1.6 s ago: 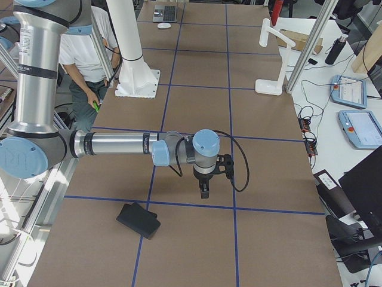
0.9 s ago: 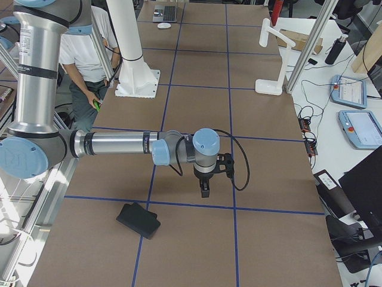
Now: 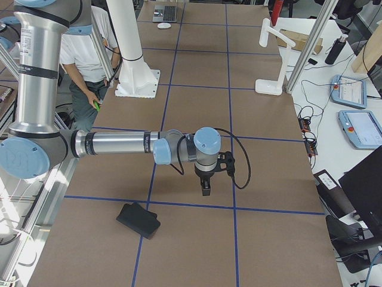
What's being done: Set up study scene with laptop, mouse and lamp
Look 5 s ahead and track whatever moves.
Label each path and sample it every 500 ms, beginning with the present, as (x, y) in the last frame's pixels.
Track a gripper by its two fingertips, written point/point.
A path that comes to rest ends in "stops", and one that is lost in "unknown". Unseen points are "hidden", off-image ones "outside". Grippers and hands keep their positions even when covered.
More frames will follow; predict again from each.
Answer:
robot's right gripper: (203, 172)/(205, 192) (202, 170)/(204, 190) (204, 168)/(208, 188) stops

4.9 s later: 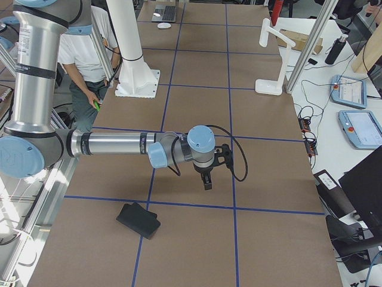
grey laptop: (164, 13) (182, 11) (200, 9) (214, 14) (219, 35) (216, 52) (219, 63) (221, 74) (223, 80) (225, 81) (226, 81)
robot's left gripper: outside outside outside outside outside (224, 21)/(224, 21) (231, 39)/(232, 39) (237, 50)/(238, 49) (240, 54)/(241, 54) (242, 56)/(242, 56) (242, 57)/(243, 57)
robot's right gripper: (203, 166)/(207, 185) (203, 165)/(207, 185) (205, 165)/(209, 184) (208, 168)/(214, 187) (209, 172)/(214, 190) (209, 176)/(213, 195) (209, 177)/(214, 196) (209, 178)/(213, 198) stops

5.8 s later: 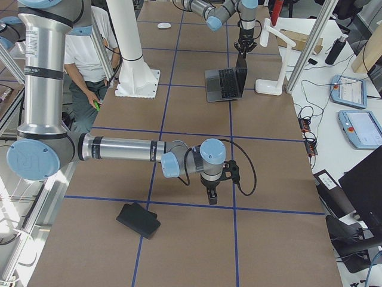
robot's left gripper: (242, 57)/(243, 57) (237, 55)/(245, 55) (222, 40)/(235, 40) (207, 23)/(217, 25) (200, 11)/(205, 16) (202, 1)/(205, 6) outside/(205, 3) stops
robot's right gripper: (208, 181)/(211, 201) (208, 181)/(212, 200) (208, 177)/(212, 196) (199, 177)/(203, 197) (179, 186)/(185, 206) (163, 201)/(168, 220) (171, 209)/(179, 228) (171, 211)/(180, 231) (158, 214)/(165, 234) (155, 214)/(161, 233) (152, 213)/(159, 232)

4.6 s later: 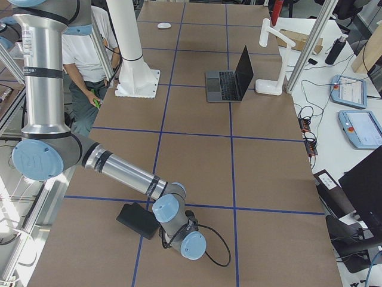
black mouse pad: (138, 220) (138, 220) (138, 220) (138, 220) (138, 220) (138, 220) (138, 220) (138, 219) (137, 218) (136, 217) (145, 210)
robot's right gripper: (155, 213)/(161, 233) (151, 213)/(158, 232) (149, 214)/(156, 232) (146, 215)/(154, 233) (146, 215)/(153, 233) (145, 215)/(151, 232) (145, 213)/(151, 231) (145, 211)/(151, 228) (146, 213)/(150, 224) (148, 215)/(150, 219) (154, 208)/(154, 208)

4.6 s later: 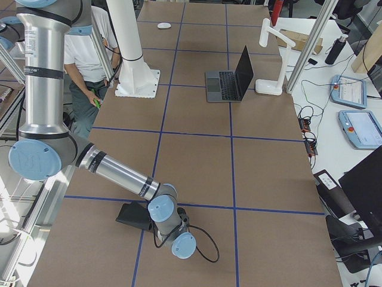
black mouse pad: (136, 216) (148, 208) (159, 200) (171, 187) (185, 166) (198, 146) (207, 143) (214, 138) (220, 128) (219, 123) (219, 121)
robot's right gripper: (149, 216)/(150, 217) (155, 205)/(155, 205) (168, 194)/(168, 194) (180, 178)/(180, 178) (194, 154)/(194, 154) (208, 133)/(208, 133) (216, 128)/(216, 129) (224, 122)/(224, 122) (228, 114)/(228, 114) (227, 108)/(227, 108) (227, 106)/(227, 106)

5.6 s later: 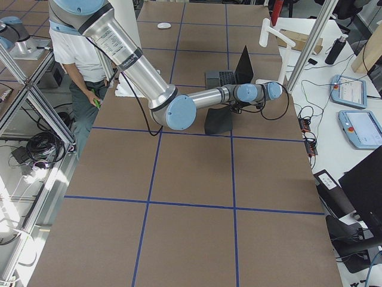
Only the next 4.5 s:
robot's left gripper: outside outside outside outside outside outside/(202, 1) outside/(195, 4) (188, 0)/(189, 6) (182, 5)/(184, 10) (175, 11)/(177, 16)
robot's right gripper: (227, 102)/(227, 107) (229, 97)/(230, 108) (235, 96)/(235, 107) (239, 108)/(240, 117) (241, 126)/(242, 136) (242, 139)/(245, 151) (232, 144)/(236, 161) (228, 144)/(231, 161) (227, 141)/(231, 158) (228, 140)/(233, 156)

